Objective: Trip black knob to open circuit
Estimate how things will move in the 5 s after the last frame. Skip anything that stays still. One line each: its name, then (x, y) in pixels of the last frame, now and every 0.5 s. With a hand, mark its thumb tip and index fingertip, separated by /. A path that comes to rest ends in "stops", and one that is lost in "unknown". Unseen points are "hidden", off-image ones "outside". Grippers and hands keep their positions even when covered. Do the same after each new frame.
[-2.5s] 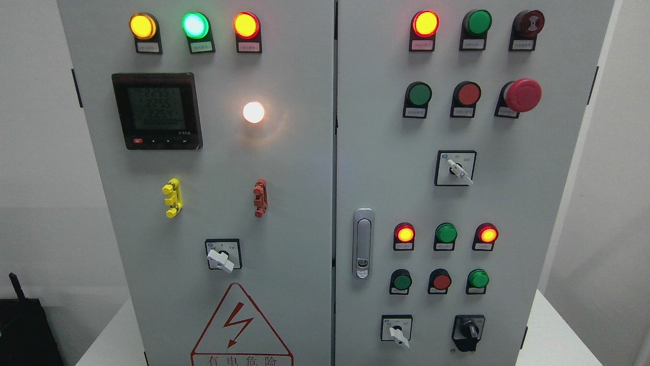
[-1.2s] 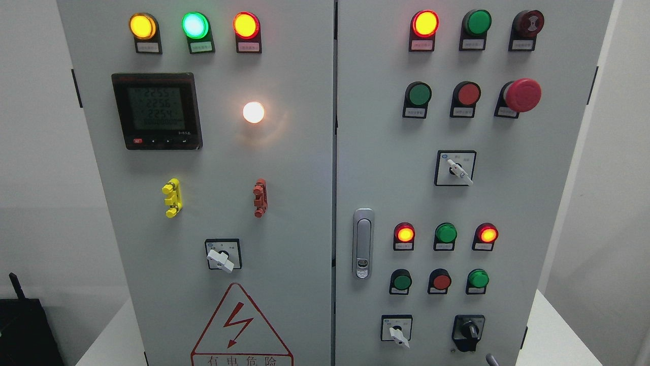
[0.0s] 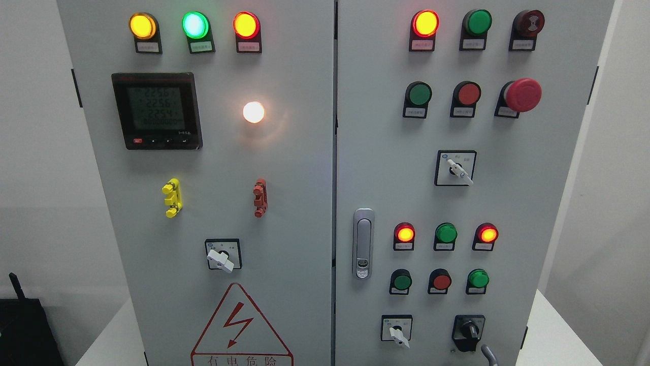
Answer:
robot hand: (476, 365)/(484, 348) (470, 365)/(477, 346) (469, 365)/(476, 345) (467, 365)/(475, 345) (465, 365)/(473, 346) (463, 365)/(471, 346) (461, 365)/(469, 346) stops

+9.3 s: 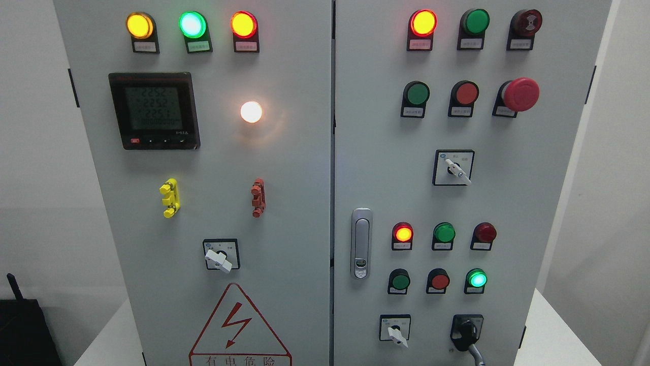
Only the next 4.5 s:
robot hand: (464, 365)/(471, 347) (466, 365)/(473, 347) (468, 365)/(475, 347) (470, 365)/(477, 348) (472, 365)/(478, 348) (477, 365)/(484, 349) (486, 365)/(493, 359) outside outside outside

